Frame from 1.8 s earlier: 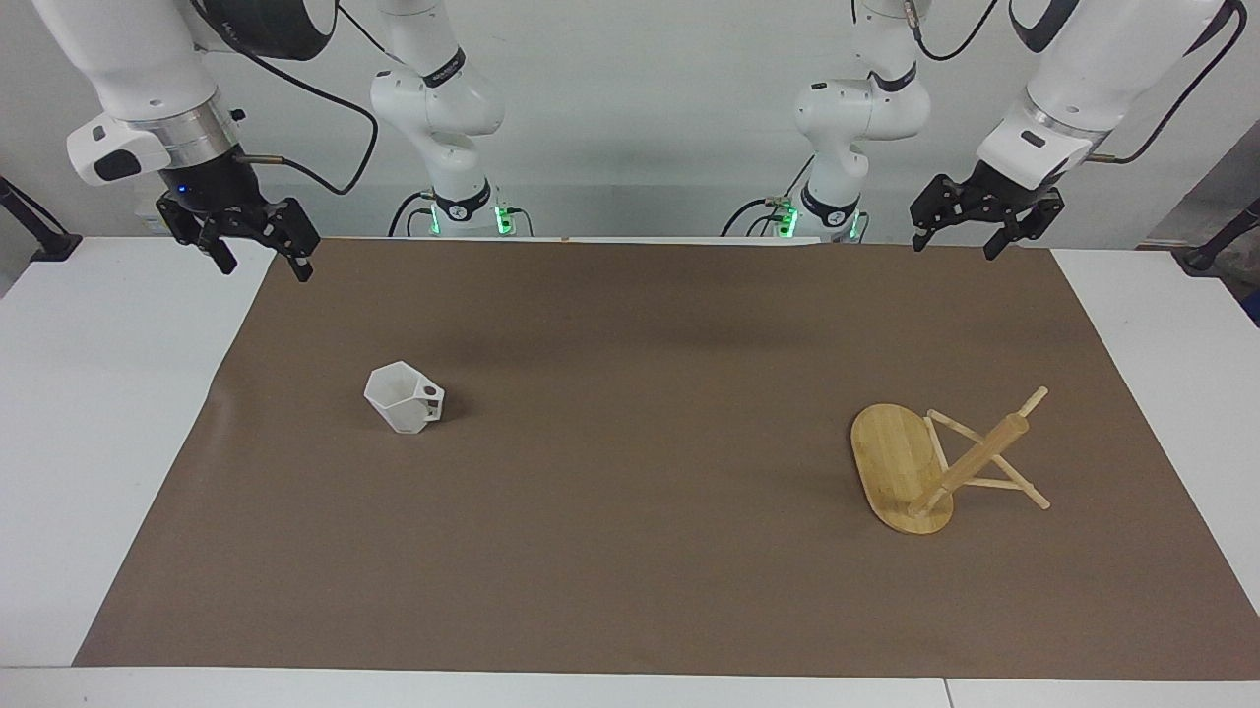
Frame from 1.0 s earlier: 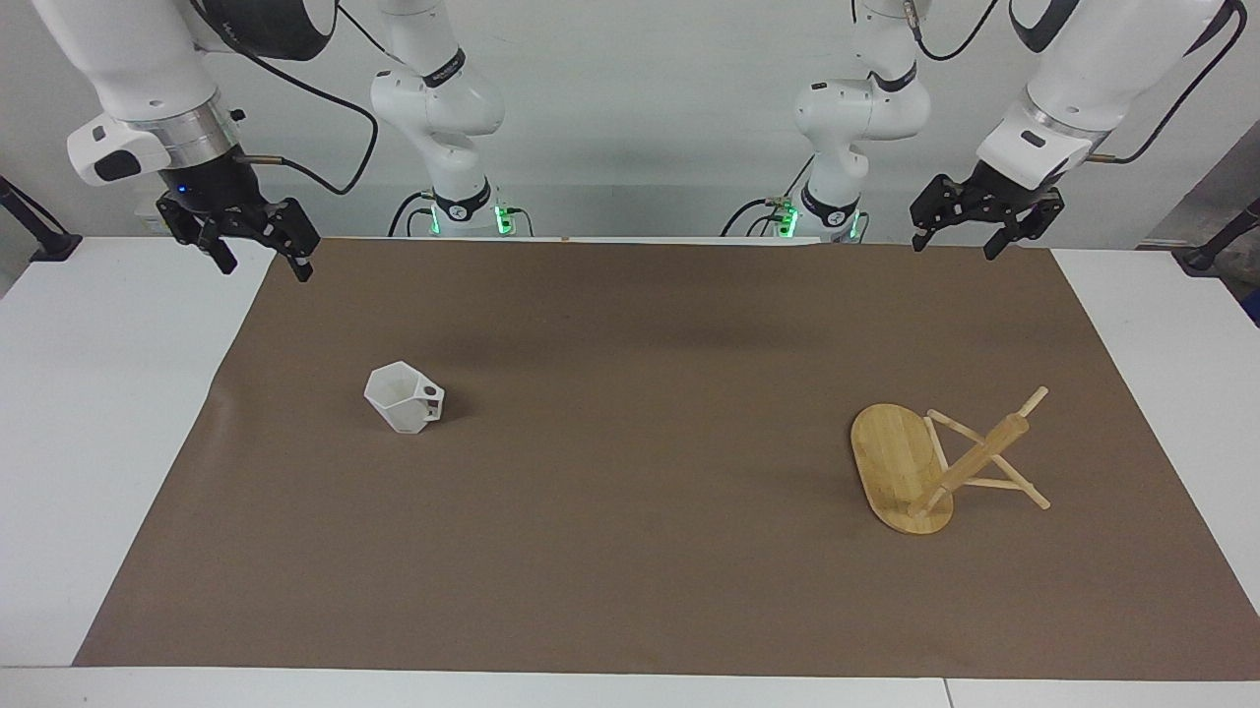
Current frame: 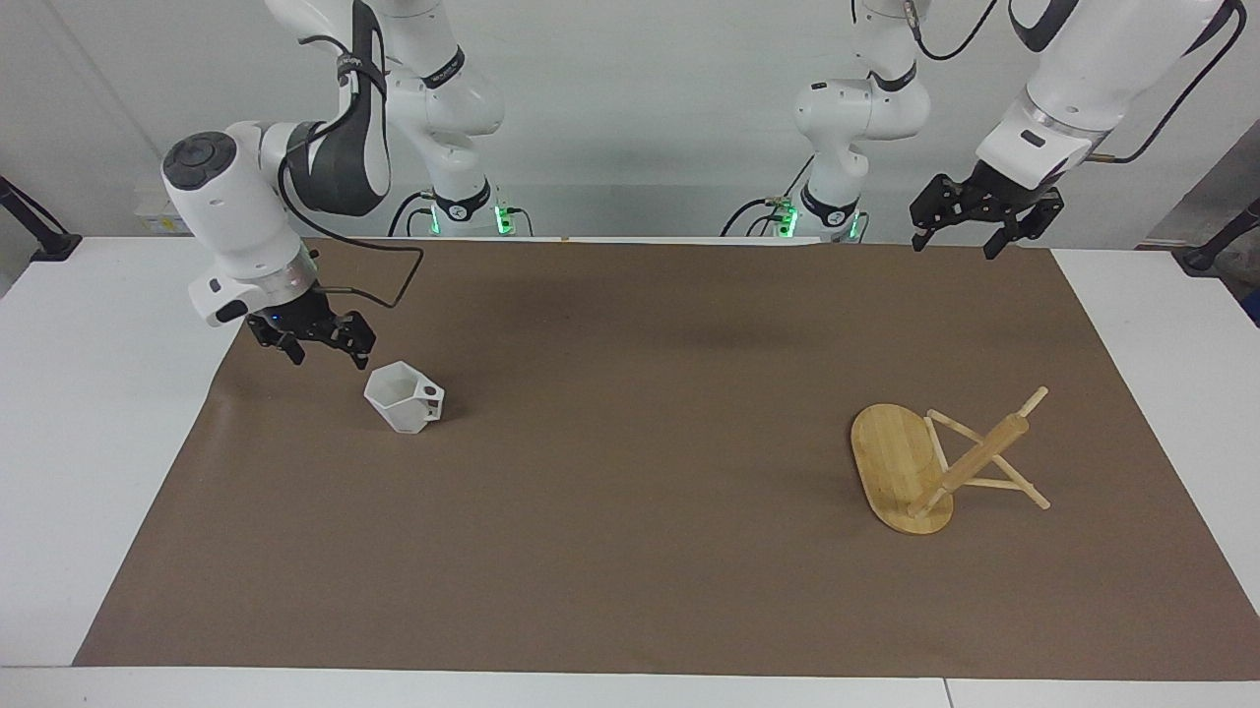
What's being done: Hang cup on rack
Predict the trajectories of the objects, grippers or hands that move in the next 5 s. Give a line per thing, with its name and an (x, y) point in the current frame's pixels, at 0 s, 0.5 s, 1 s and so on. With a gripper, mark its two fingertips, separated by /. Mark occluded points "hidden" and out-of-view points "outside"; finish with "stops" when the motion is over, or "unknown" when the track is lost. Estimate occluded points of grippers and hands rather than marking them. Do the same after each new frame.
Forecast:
white hexagonal cup: (404, 397) (404, 397) (404, 397) (402, 397) (399, 400) (392, 386) (436, 337) (510, 275) (667, 244) (764, 284) (799, 288)
robot's right gripper: (303, 362)/(362, 366) (323, 392)/(379, 395) (336, 397)/(390, 400) (352, 401)/(380, 403) (363, 402)/(372, 403) (360, 391)/(364, 391) (368, 337)/(373, 337) (470, 283)/(474, 282) (622, 254)/(626, 252) (724, 297)/(728, 295) (760, 302)/(764, 300)

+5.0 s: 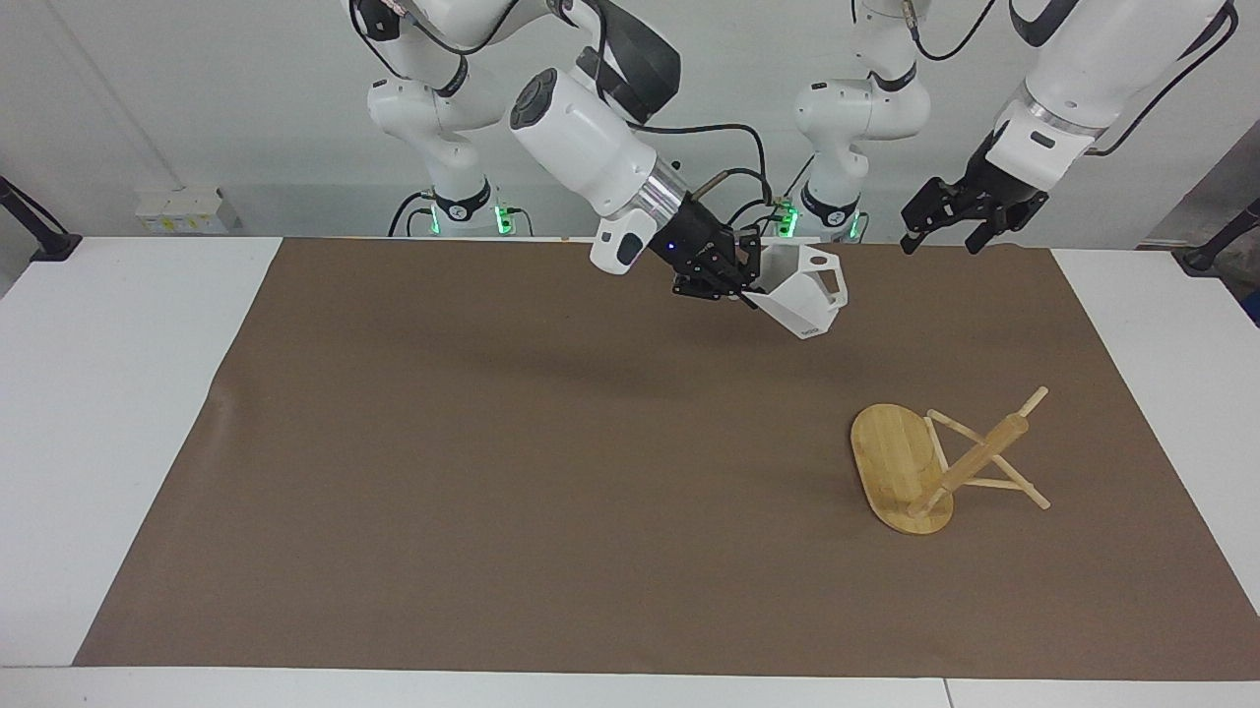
white hexagonal cup: (797, 289) (825, 271) (823, 268) (820, 274) (821, 274) (825, 271) (825, 271) (825, 272) (826, 272) (830, 269) (838, 272)
robot's left gripper: (911, 248)/(972, 248) (910, 274)/(940, 253) (916, 326)/(914, 282) (913, 346)/(894, 289) (879, 334)/(865, 276) (862, 322)/(850, 264) (856, 309)/(845, 252) (839, 316)/(828, 260) (839, 314)/(828, 271) (840, 312)/(830, 270) (863, 313)/(849, 270)
robot's right gripper: (757, 304)/(761, 301) (787, 285)/(791, 283) (788, 281)/(792, 279) (783, 287)/(786, 284) (780, 289)/(784, 287) (785, 285)/(789, 282) (786, 285)/(789, 282) (784, 288)/(788, 286) (785, 287)/(789, 285) (787, 285)/(790, 283) (773, 294)/(792, 283)

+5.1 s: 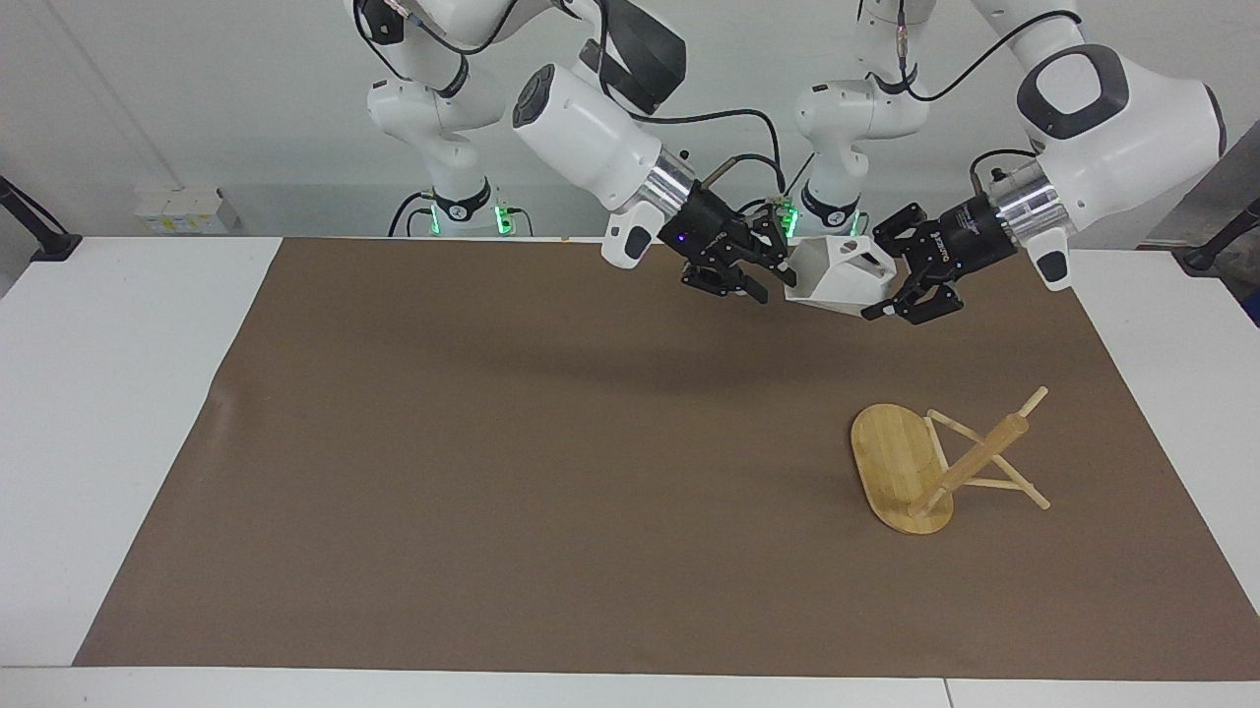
white hexagonal cup: (839, 273) (858, 295) (886, 349) (881, 373) (882, 391) (889, 403) (892, 416) (897, 429) (908, 437) (917, 438) (931, 454)
robot's left gripper: (868, 314)/(854, 272) (891, 331)/(868, 289) (921, 371)/(885, 331) (920, 390)/(877, 355) (917, 400)/(874, 368) (921, 409)/(877, 381) (916, 416)/(871, 389) (915, 427)/(872, 403) (926, 431)/(882, 409) (933, 431)/(890, 411) (945, 426)/(891, 399)
robot's right gripper: (765, 298)/(793, 282) (735, 301)/(792, 265) (634, 298)/(688, 274) (459, 288)/(513, 279) (305, 269)/(373, 276) (275, 257)/(342, 270) (273, 253)/(340, 266) (292, 252)/(356, 262) (308, 250)/(372, 257) (309, 247)/(372, 255) (294, 244)/(359, 255)

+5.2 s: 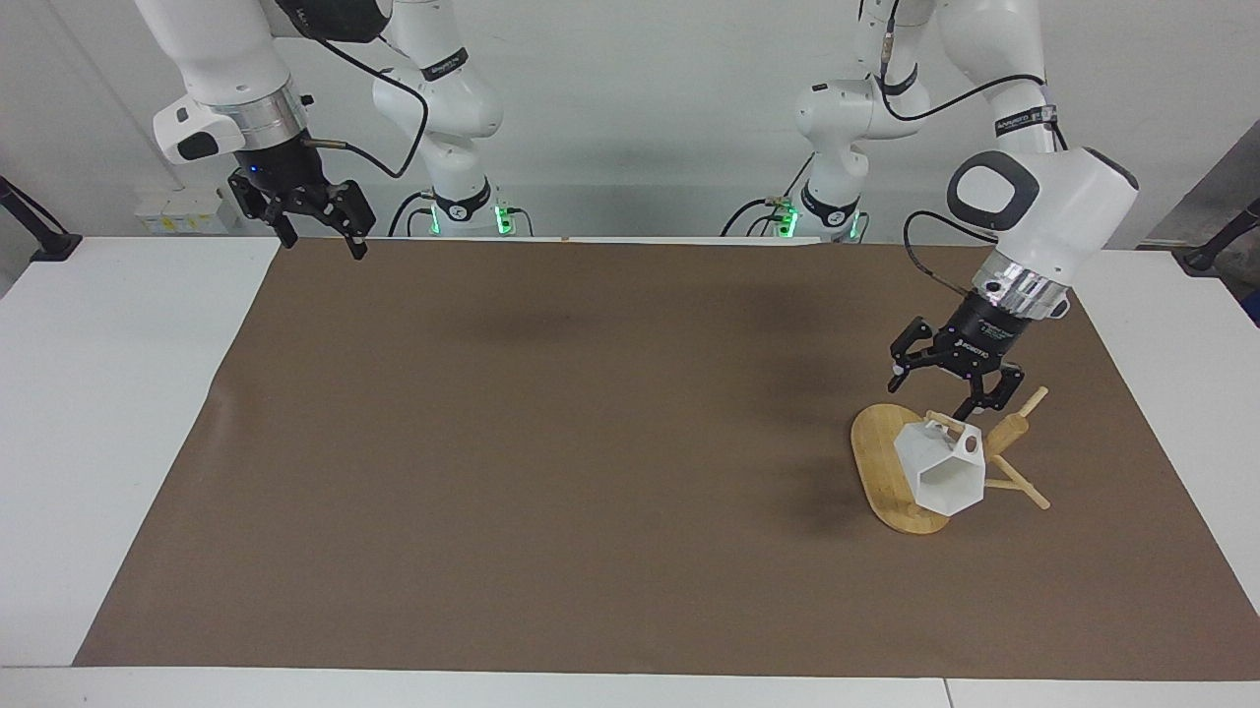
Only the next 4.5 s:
robot's left gripper: (957, 420)/(897, 390) (969, 384)/(910, 343) (946, 353)/(913, 309) (933, 331)/(934, 295) (921, 304)/(961, 284) (932, 274)/(995, 271) (939, 258)/(1010, 264) (937, 250)/(1009, 259) (927, 246)/(1000, 256) (926, 244)/(999, 254)

